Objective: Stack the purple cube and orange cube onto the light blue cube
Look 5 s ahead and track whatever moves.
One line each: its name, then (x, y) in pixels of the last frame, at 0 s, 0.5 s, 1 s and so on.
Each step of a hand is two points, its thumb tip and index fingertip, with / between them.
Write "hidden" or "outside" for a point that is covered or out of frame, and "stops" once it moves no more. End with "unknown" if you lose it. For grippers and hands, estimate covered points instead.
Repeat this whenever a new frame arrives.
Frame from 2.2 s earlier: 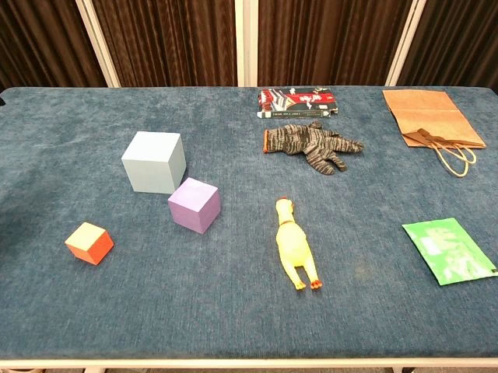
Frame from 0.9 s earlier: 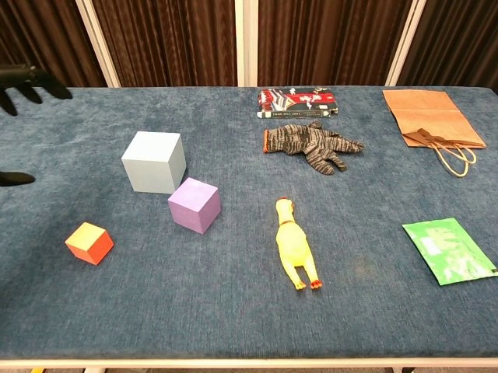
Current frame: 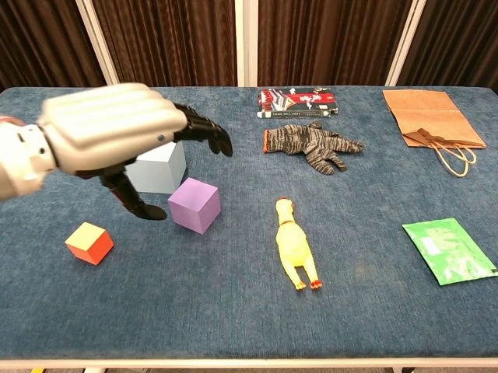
purple cube: (195, 205) (195, 205) (195, 205) (188, 198) (153, 166) (130, 125) (149, 127) (150, 131) stops
five-fingered robot hand: (165, 216)/(230, 155) (181, 220)/(240, 176) (186, 220)/(237, 186) (183, 211)/(231, 178) (148, 176)/(198, 139) (130, 134)/(172, 98) (153, 134)/(193, 103) (154, 136)/(192, 106) (153, 139)/(190, 109) (154, 137)/(190, 108) (146, 135)/(187, 100)

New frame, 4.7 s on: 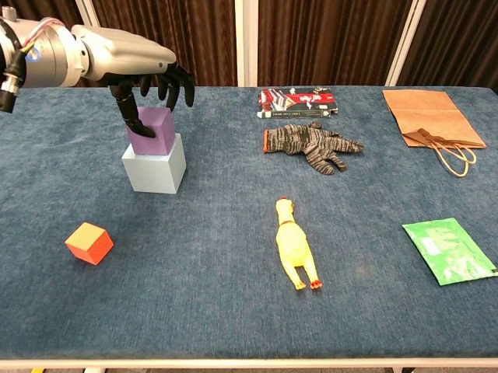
orange cube: (89, 243) (89, 243) (89, 243) (89, 243) (89, 243) (89, 243) (89, 243) (85, 241) (29, 183) (51, 89) (131, 93)
five-fingered robot hand: (154, 135)/(190, 106) (140, 135)/(185, 96) (5, 142)/(48, 98) (24, 217)/(74, 172) (63, 252)/(111, 212) (74, 257)/(118, 221) (78, 257)/(119, 225) (78, 253)/(113, 222) (25, 192)/(55, 162) (51, 96)/(75, 69) (128, 98)/(153, 73)

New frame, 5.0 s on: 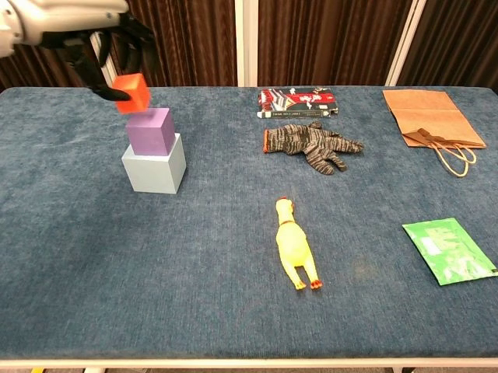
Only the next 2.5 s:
orange cube: (131, 93) (142, 101) (147, 106) stops
five-fingered robot hand: (128, 98)/(153, 73) (141, 106)/(164, 81) (147, 112)/(169, 89) (132, 118)/(171, 75) (78, 127)/(129, 56) (22, 134)/(65, 53)

